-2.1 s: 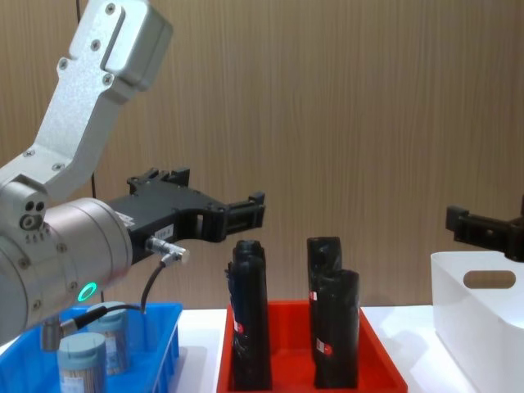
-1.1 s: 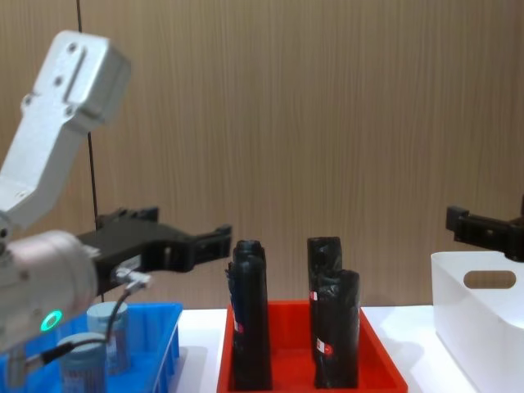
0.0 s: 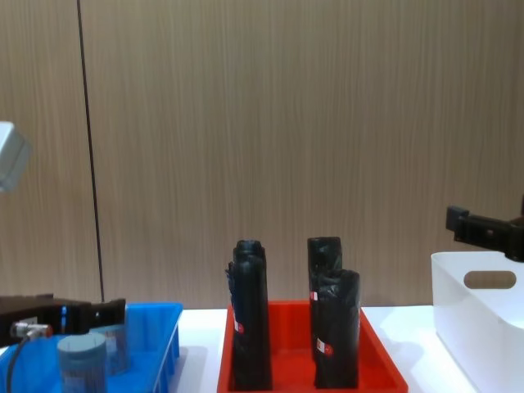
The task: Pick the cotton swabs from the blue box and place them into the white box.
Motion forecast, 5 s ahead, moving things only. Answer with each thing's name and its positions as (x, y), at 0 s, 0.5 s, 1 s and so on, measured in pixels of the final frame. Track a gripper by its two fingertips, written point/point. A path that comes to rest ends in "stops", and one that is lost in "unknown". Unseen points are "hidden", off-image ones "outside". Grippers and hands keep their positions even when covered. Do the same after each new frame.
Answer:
cotton swab jar with blue lid: (83, 375) (83, 375) (83, 375) (86, 374) (89, 373) (91, 347) (117, 309) (157, 281) (201, 271) (245, 264) (283, 253)
left gripper: (47, 302)/(120, 309) (52, 318)/(113, 324) (57, 334)/(106, 339) (68, 341)/(111, 348) (80, 347)/(115, 356) (82, 325)/(118, 334) (107, 287)/(144, 295) (147, 261)/(182, 270) (196, 248)/(231, 260) (238, 237)/(264, 253) (275, 221)/(296, 239)

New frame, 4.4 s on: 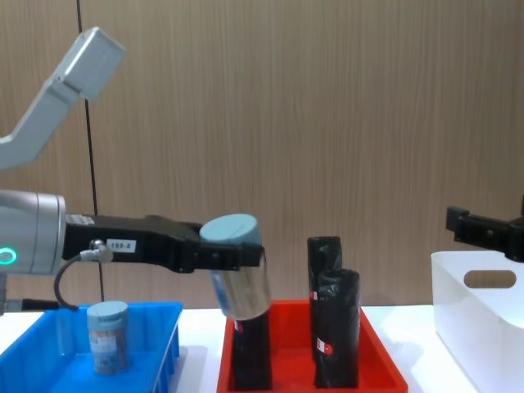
cotton swab jar with blue lid: (237, 266) (278, 255) (300, 242) (304, 238) (307, 235) stops
left gripper: (230, 241)/(257, 255) (271, 224)/(292, 242) (291, 210)/(309, 227) (294, 205)/(311, 222) (296, 202)/(313, 219) stops
right gripper: (452, 218)/(522, 205) (452, 218)/(522, 205) (452, 218)/(522, 205) (442, 220)/(513, 203) (430, 227)/(495, 203) (418, 247)/(467, 214) (395, 278)/(430, 237) (356, 286)/(388, 244) (322, 285)/(356, 241) (296, 286)/(334, 242) (286, 284)/(323, 244)

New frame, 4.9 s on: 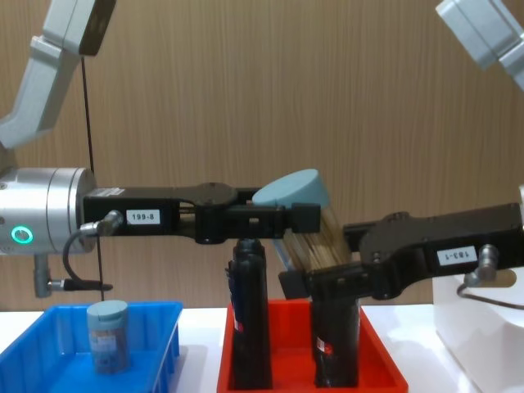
cotton swab jar with blue lid: (307, 234) (308, 233) (314, 229) (370, 213) (449, 200) (513, 210) (518, 278) (522, 346) stops
left gripper: (296, 201)/(314, 219) (296, 200)/(314, 221) (296, 199)/(314, 223) (296, 199)/(314, 223) (296, 199)/(314, 223) (296, 199)/(314, 223) (296, 199)/(314, 223) (296, 199)/(314, 223) (296, 199)/(314, 223) (296, 208)/(325, 233) (287, 212)/(328, 240)
right gripper: (286, 285)/(323, 243) (287, 282)/(320, 246) (292, 276)/(323, 245) (348, 253)/(381, 228) (426, 235)/(462, 216) (490, 237)/(522, 221) (497, 259)/(522, 244) (504, 281)/(522, 266) (503, 278)/(522, 264) (484, 278)/(522, 260) (467, 266)/(519, 247)

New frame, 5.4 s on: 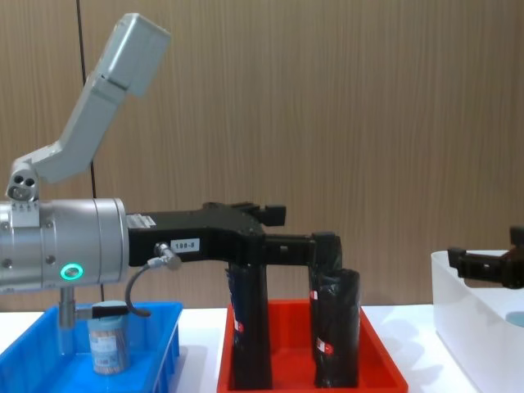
left gripper: (280, 215)/(330, 245) (265, 212)/(320, 241) (245, 205)/(307, 233) (222, 195)/(289, 222) (198, 184)/(271, 209) (184, 177)/(260, 201) stops
right gripper: (454, 257)/(515, 236) (451, 233)/(521, 217) (452, 220)/(522, 206) (452, 218)/(522, 205) (452, 218)/(522, 205) (444, 223)/(514, 209) (423, 235)/(489, 221) (402, 246)/(464, 232) (363, 272)/(422, 254) (335, 291)/(390, 271) (318, 301)/(368, 282)

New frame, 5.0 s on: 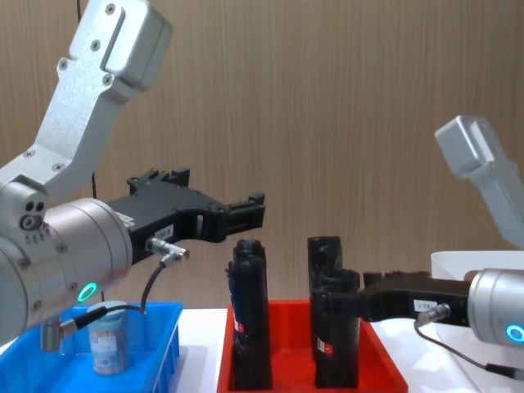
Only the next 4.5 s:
black roll of garbage bags: (337, 329) (337, 329) (349, 292) (362, 255) (386, 213) (456, 161) (505, 165) hidden hidden hidden
right gripper: (318, 301)/(368, 282) (310, 302)/(354, 286) (327, 258)/(365, 243) (343, 213)/(376, 200) (371, 165)/(401, 154) (444, 113)/(475, 105) (493, 124)/(522, 116) (495, 150)/(522, 141) (498, 177)/(522, 167) (499, 192)/(522, 183)

